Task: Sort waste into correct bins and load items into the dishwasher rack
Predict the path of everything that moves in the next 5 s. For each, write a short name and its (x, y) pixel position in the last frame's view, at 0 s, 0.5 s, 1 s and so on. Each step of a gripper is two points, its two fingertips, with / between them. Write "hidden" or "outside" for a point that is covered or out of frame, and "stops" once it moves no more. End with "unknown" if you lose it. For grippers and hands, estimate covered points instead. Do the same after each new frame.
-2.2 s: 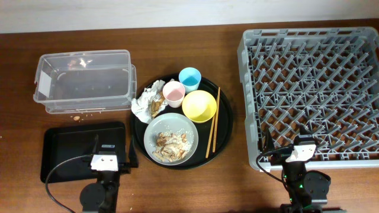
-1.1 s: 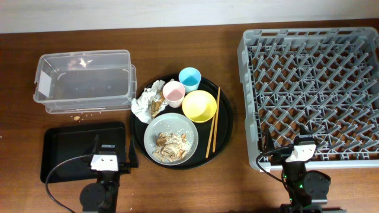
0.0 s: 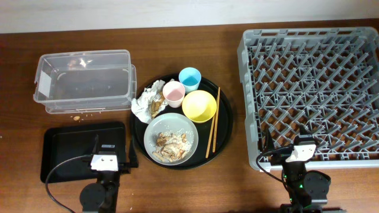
gold wrapper: (159, 101) (159, 101) (159, 101) (159, 101) (159, 101) (159, 101) (160, 97) (163, 92) stops
robot's left gripper: (98, 136)/(131, 136) (117, 133)/(147, 141) (128, 130)/(156, 146) (128, 100)/(155, 106) (128, 103)/(157, 109) (141, 112)/(158, 113) (141, 117)/(158, 117) (147, 112)/(163, 110) (148, 109)/(163, 107) (149, 97)/(164, 96) (147, 101)/(162, 100)

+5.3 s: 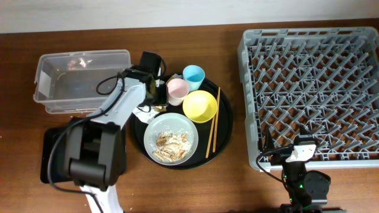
gold wrapper: (165, 93) (163, 92) (162, 92) (158, 84) (149, 74) (103, 60) (98, 80) (103, 86) hidden (101, 86) (101, 86)
small white tissue: hidden hidden hidden hidden hidden (84, 82) (86, 95) stops
robot's left gripper: (150, 101)/(165, 101) (155, 103)/(162, 103) (157, 104)/(157, 104) (153, 99)/(153, 99) (151, 94)/(151, 94) (97, 67)/(97, 67) (85, 83)/(92, 74) (100, 66)/(109, 57) (141, 86)/(155, 86) (140, 109)/(152, 110) (139, 107)/(150, 108)

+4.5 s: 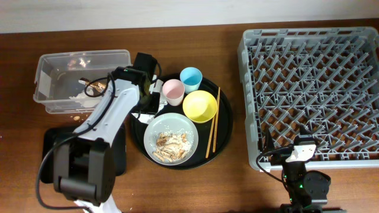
large crumpled white napkin: (148, 102) (148, 102) (149, 103) (134, 89) (115, 70) (101, 82) (98, 84) hidden (97, 82) stops
robot's left gripper: (140, 109)/(152, 110) (139, 107)/(150, 108) (143, 108)/(147, 109) (148, 100)/(148, 100) (106, 72)/(106, 72) (81, 80)/(92, 68) (90, 85)/(113, 67) (150, 120)/(169, 117) (182, 135)/(200, 134) (189, 141)/(204, 141) (193, 139)/(205, 139)

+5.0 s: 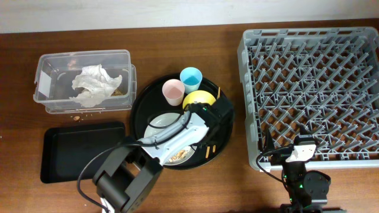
grey plate: (171, 139) (171, 139) (169, 140) (167, 142) (161, 137) (133, 126) (103, 123) (96, 126) (89, 129) (89, 129) (79, 130)
food scraps: (171, 147) (171, 147) (169, 148) (167, 150) (162, 146) (136, 136) (105, 133) (91, 137) (84, 144) (82, 149) (83, 152)
robot's left gripper: (193, 139)/(205, 139) (193, 141)/(202, 141) (196, 142)/(196, 142) (192, 144)/(192, 144) (191, 137)/(191, 137) (156, 114)/(156, 114) (124, 102)/(124, 102) (112, 102)/(112, 102) (103, 107)/(103, 107) (91, 106)/(91, 106) (75, 112)/(75, 112)

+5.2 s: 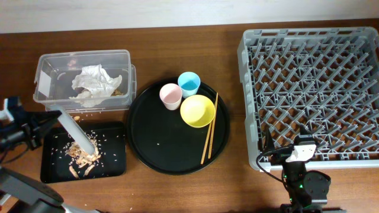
grey plate: (73, 130) (73, 133) (72, 136) (111, 131) (152, 133) (158, 136) (162, 140) stops
robot's left gripper: (62, 112)/(62, 112) (53, 124)/(53, 124) (58, 124)/(58, 124) (122, 128)/(122, 128) (166, 127)/(166, 127) (179, 134)/(179, 134) (163, 130)/(187, 129) (74, 122)/(101, 100) (53, 134)/(78, 108) stops
robot's right gripper: (268, 129)/(300, 127) (268, 129)/(300, 127) (268, 129)/(300, 127) (268, 129)/(300, 127) (268, 129)/(300, 127) (268, 129)/(300, 127) (268, 129)/(300, 127) (268, 129)/(300, 127) (268, 129)/(300, 127) (268, 129)/(300, 127) (250, 146)/(259, 131)

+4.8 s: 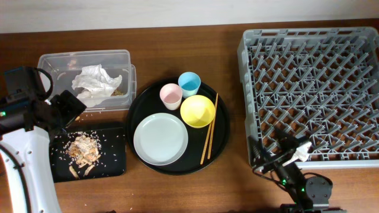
yellow bowl: (197, 111) (197, 111) (197, 111) hidden hidden hidden hidden (222, 77) (329, 57) (336, 57) (324, 54)
robot's right gripper: (252, 135)/(275, 126) (264, 136)/(270, 124) (213, 107)/(243, 98) (189, 132)/(212, 115) (180, 123)/(196, 112) (187, 131)/(199, 123) (193, 127)/(194, 126) (195, 110)/(195, 110) (322, 62)/(322, 62) (356, 57)/(356, 57) (331, 55)/(331, 55)

